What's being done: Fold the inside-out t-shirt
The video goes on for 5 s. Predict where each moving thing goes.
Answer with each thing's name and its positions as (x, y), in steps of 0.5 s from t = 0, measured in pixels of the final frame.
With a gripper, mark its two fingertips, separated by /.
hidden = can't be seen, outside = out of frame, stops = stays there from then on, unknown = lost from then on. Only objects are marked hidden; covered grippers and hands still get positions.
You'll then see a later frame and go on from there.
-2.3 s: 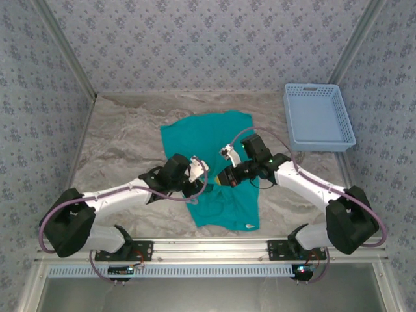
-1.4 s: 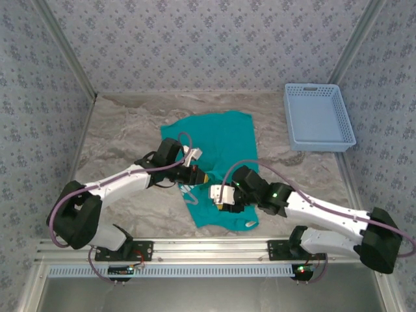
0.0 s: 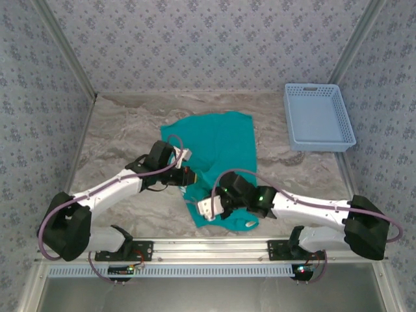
robot's left gripper: (196, 179)/(196, 179) (172, 185)/(184, 185) (170, 180)/(188, 178) (187, 184)/(192, 183) (193, 177)/(194, 177) (177, 182)/(190, 182) (185, 187)/(194, 186) (191, 185)/(192, 185) (178, 184)/(190, 184) (181, 186)/(193, 186) (186, 182)/(187, 182)
robot's right gripper: (203, 204)/(203, 204) (205, 199)/(204, 191) (213, 156)/(228, 140) (228, 126)/(249, 126) (212, 123)/(225, 123) (210, 133)/(220, 133) (207, 138)/(216, 137) (207, 137)/(215, 136) (212, 139)/(212, 139) (210, 131)/(210, 131) (215, 132)/(215, 132)

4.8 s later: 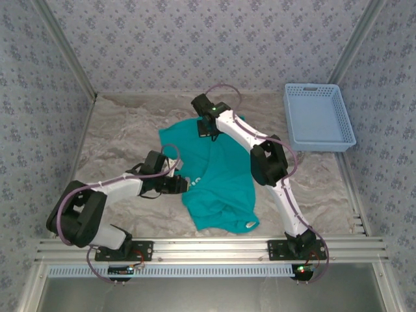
teal t-shirt: (214, 168) (212, 163) (207, 122) (201, 158) (200, 165) (200, 164) (208, 155) (221, 142) (235, 128) (224, 134) (211, 100)
robot's left gripper: (187, 188)/(189, 188) (182, 158)/(182, 158) (172, 105)/(173, 106) (186, 198)/(186, 199) (180, 193)/(180, 194) (171, 187)/(171, 187) (166, 181)/(166, 182) (147, 110)/(148, 110) (143, 89)/(143, 90) (144, 64)/(144, 65) (146, 73)/(147, 74)
robot's right gripper: (210, 132)/(210, 132) (232, 121)/(232, 121) (259, 82)/(259, 83) (246, 159)/(265, 166) (248, 161)/(262, 165) (248, 164)/(250, 164) (255, 162)/(255, 162) (283, 110)/(284, 110) (323, 96)/(323, 96) (304, 71)/(304, 71) (298, 68)/(299, 68)

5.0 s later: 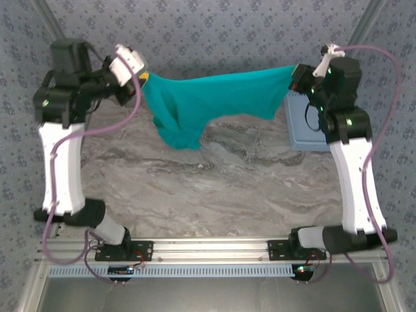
teal t-shirt: (211, 100) (209, 142) (211, 175) (203, 181) (203, 181) (202, 179) (200, 177) (197, 171) (195, 161) stops
robot's left gripper: (146, 74)/(146, 75) (118, 105)/(119, 106) (158, 91)/(158, 91) (155, 93)/(166, 98) (151, 147)/(160, 146) (153, 132)/(158, 135) (145, 134)/(151, 133) (146, 157)/(146, 157) (148, 136)/(153, 136) (146, 155)/(154, 154) (146, 215)/(160, 208)
robot's right gripper: (299, 68)/(299, 68) (320, 101)/(321, 101) (277, 97)/(277, 97) (255, 115)/(263, 119) (249, 141)/(256, 143) (252, 151)/(258, 153) (249, 153)/(256, 154) (252, 177)/(258, 178) (253, 170)/(259, 172) (255, 175)/(266, 179) (255, 196)/(266, 204)

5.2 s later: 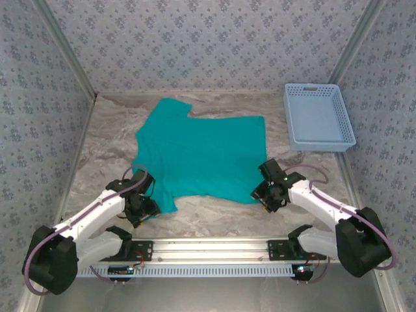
teal t-shirt: (194, 159) (199, 159) (200, 160) (200, 161) (200, 162) (198, 163) (202, 165) (205, 163) (209, 160) stops
robot's left gripper: (144, 222)/(156, 215) (146, 211)/(146, 210) (147, 216)/(153, 211) (144, 228)/(155, 220) (142, 217)/(154, 209) (145, 217)/(146, 217) (147, 214)/(147, 214) (148, 214)/(148, 214) (155, 172)/(156, 171) (166, 154)/(178, 150) (148, 183)/(159, 179)
robot's right gripper: (255, 198)/(263, 206) (270, 196)/(270, 196) (271, 188)/(278, 196) (269, 202)/(275, 208) (270, 197)/(276, 204) (272, 199)/(279, 207) (277, 205)/(277, 206) (282, 199)/(282, 199) (284, 181)/(284, 181) (279, 171)/(284, 179) (266, 174)/(271, 177)

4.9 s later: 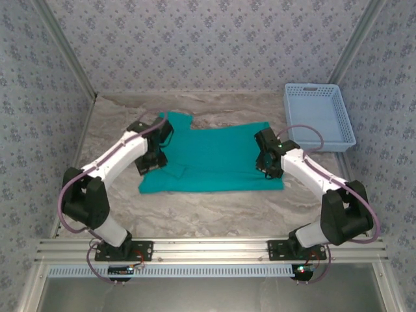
teal t-shirt: (209, 159) (209, 159) (206, 160) (204, 161) (204, 161) (202, 161) (202, 161) (202, 161) (200, 162) (200, 162) (204, 167)
robot's left gripper: (146, 172)/(157, 168) (149, 194)/(159, 190) (145, 198)/(155, 193) (136, 200)/(145, 192) (136, 203)/(144, 196) (132, 205)/(142, 197) (131, 197)/(139, 190) (136, 198)/(142, 191) (131, 202)/(138, 194) (131, 174)/(141, 168) (150, 180)/(160, 176)
robot's right gripper: (264, 168)/(270, 171) (266, 174)/(271, 176) (236, 160)/(245, 161) (167, 180)/(172, 170) (170, 166)/(175, 157) (183, 148)/(191, 141) (154, 158)/(158, 156) (163, 149)/(169, 149) (175, 158)/(183, 155) (237, 177)/(246, 177) (256, 193)/(263, 195)

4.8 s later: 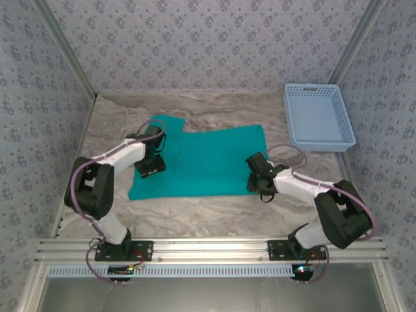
teal t-shirt: (200, 162) (210, 173) (210, 173) (210, 173) (210, 173) (210, 173) (211, 173) (211, 173) (211, 172) (212, 174) (213, 183)
robot's left gripper: (148, 175)/(158, 171) (146, 195)/(157, 191) (151, 129)/(173, 127) (164, 111)/(179, 112) (168, 119)/(182, 118) (171, 119)/(178, 118) (179, 123)/(179, 123) (174, 116)/(175, 116) (173, 125)/(174, 125) (170, 129)/(170, 130) (165, 154)/(166, 155)
robot's right gripper: (252, 186)/(261, 188) (262, 207)/(272, 211) (269, 155)/(280, 159) (269, 138)/(279, 139) (270, 146)/(280, 145) (268, 146)/(276, 145) (274, 147)/(274, 146) (273, 138)/(274, 138) (276, 144)/(276, 144) (276, 147)/(276, 147) (283, 168)/(290, 168)

